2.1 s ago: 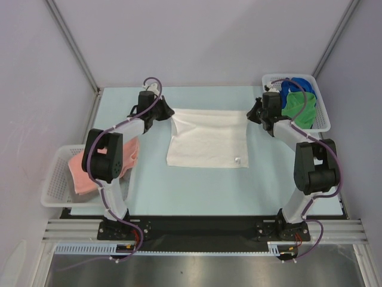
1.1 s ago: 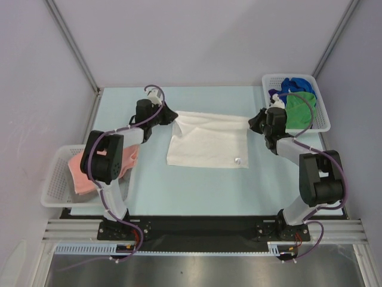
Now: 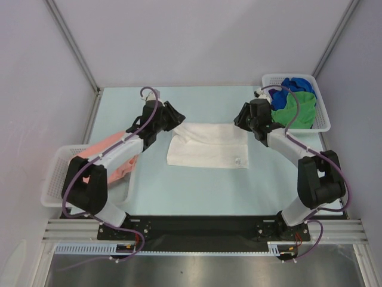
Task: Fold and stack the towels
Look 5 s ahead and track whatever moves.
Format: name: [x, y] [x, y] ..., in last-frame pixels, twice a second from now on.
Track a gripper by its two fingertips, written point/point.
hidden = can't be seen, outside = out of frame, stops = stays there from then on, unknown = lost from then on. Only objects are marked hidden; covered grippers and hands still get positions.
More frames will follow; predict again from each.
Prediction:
robot's left gripper: [179, 120]/[184, 117] [178, 130]/[186, 124] [176, 131]/[184, 124] [176, 131]/[181, 125] [176, 130]/[179, 127] [178, 129]/[178, 128] [178, 128]/[178, 128] [178, 129]/[178, 128] [178, 129]/[178, 128] [180, 128]/[180, 128] [182, 107]/[182, 107]
robot's right gripper: [236, 120]/[241, 122] [238, 137]/[250, 143] [237, 137]/[250, 146] [238, 138]/[248, 146] [242, 140]/[246, 144] [244, 142]/[245, 143] [244, 142]/[248, 145] [243, 140]/[247, 144] [243, 142]/[246, 145] [247, 140]/[247, 140] [249, 120]/[249, 120]

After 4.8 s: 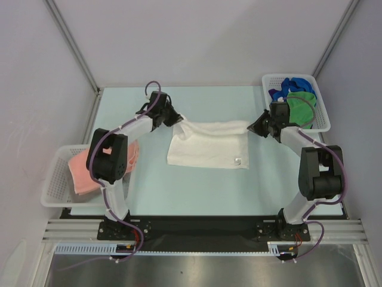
white towel: [209, 144] [208, 138] [208, 139] [208, 138] stops
robot's left gripper: [182, 119]/[182, 119] [180, 102]/[180, 102] [180, 104]/[180, 104] [177, 107]/[181, 104] [189, 115]/[192, 113] [171, 124]/[175, 122] [170, 115]/[175, 111] [176, 102]/[183, 98] [177, 109]/[185, 107] [182, 108]/[184, 107] [181, 105]/[181, 105]
robot's right gripper: [249, 128]/[249, 128] [248, 114]/[248, 114] [245, 113]/[245, 113] [243, 115]/[243, 115] [243, 111]/[243, 111] [249, 111]/[249, 111] [246, 112]/[246, 112] stops

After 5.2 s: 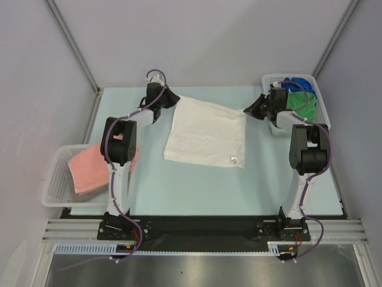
white towel: [206, 135] [204, 136] [204, 140] [204, 141] [205, 142] [207, 144] [209, 145] stops
robot's left gripper: [179, 98]/[179, 98] [179, 102]/[179, 102] [175, 114]/[175, 114] [177, 121]/[177, 121] [173, 132]/[175, 130] [174, 122]/[179, 116] [181, 131]/[187, 123] [183, 145]/[189, 130] [186, 145]/[189, 130] [187, 137]/[189, 126] [186, 137]/[188, 130]
robot's right gripper: [245, 111]/[245, 111] [242, 124]/[242, 124] [239, 137]/[239, 137] [241, 139]/[241, 139] [242, 142]/[242, 142] [245, 142]/[245, 142] [252, 143]/[252, 143] stops

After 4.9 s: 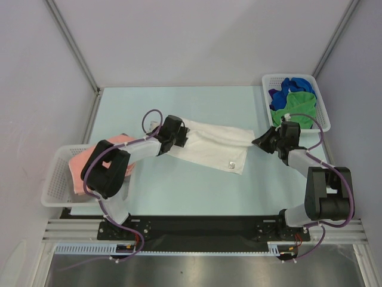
white towel: [210, 145] [210, 145] [209, 137] [208, 136] [208, 135] [208, 134] [208, 134] [207, 134] [206, 135] [204, 138] [202, 141]
robot's left gripper: [186, 137]/[188, 130] [186, 132]/[186, 132] [185, 102]/[185, 102] [188, 98]/[188, 98] [183, 101]/[187, 98] [191, 104]/[194, 102] [177, 110]/[179, 107] [175, 108]/[178, 106] [185, 120]/[188, 118] [183, 118]/[185, 114] [179, 119]/[180, 115]
robot's right gripper: [253, 142]/[253, 142] [254, 139]/[254, 139] [253, 119]/[253, 119] [248, 120]/[248, 120] [247, 118]/[247, 118] [247, 116]/[247, 116] [247, 116]/[247, 116] [242, 115]/[242, 115] [239, 120]/[239, 120] [233, 137]/[233, 137] [233, 163]/[233, 163]

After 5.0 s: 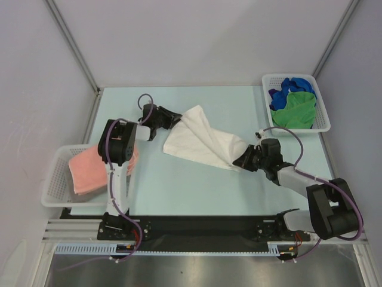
robot's left gripper: [179, 119]/[181, 115] [174, 110]/[177, 107] [179, 123]/[182, 121] [173, 121]/[177, 118] [171, 126]/[175, 123] [164, 124]/[168, 122] [155, 135]/[161, 131] [163, 135]/[168, 130] [164, 132]/[170, 127] [165, 135]/[171, 130] [163, 136]/[170, 131]
robot's right gripper: [233, 163]/[233, 163] [232, 159]/[243, 164] [222, 105]/[228, 107] [205, 112]/[213, 115] [199, 115]/[200, 115] [193, 113]/[193, 113] [176, 141]/[181, 141] [211, 128]/[217, 130] [225, 155]/[234, 157] [228, 163]/[235, 166] [228, 165]/[233, 167]

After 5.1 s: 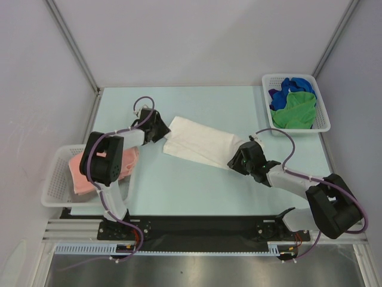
robot's left gripper: [162, 136]/[169, 131] [163, 136]/[168, 132] [166, 136]/[167, 135] [169, 125]/[169, 125] [173, 108]/[173, 108] [172, 131]/[172, 131] [168, 137]/[168, 137] [166, 143]/[166, 143] [166, 147]/[166, 147] [163, 151]/[166, 149] [176, 132]/[179, 131]
robot's right gripper: [229, 164]/[233, 166] [229, 163]/[232, 164] [228, 165]/[231, 167] [238, 150]/[238, 150] [246, 124]/[246, 124] [246, 144]/[246, 144] [242, 158]/[242, 158] [240, 164]/[240, 164] [239, 168]/[239, 168] [241, 171]/[243, 172] [232, 144]/[234, 145]

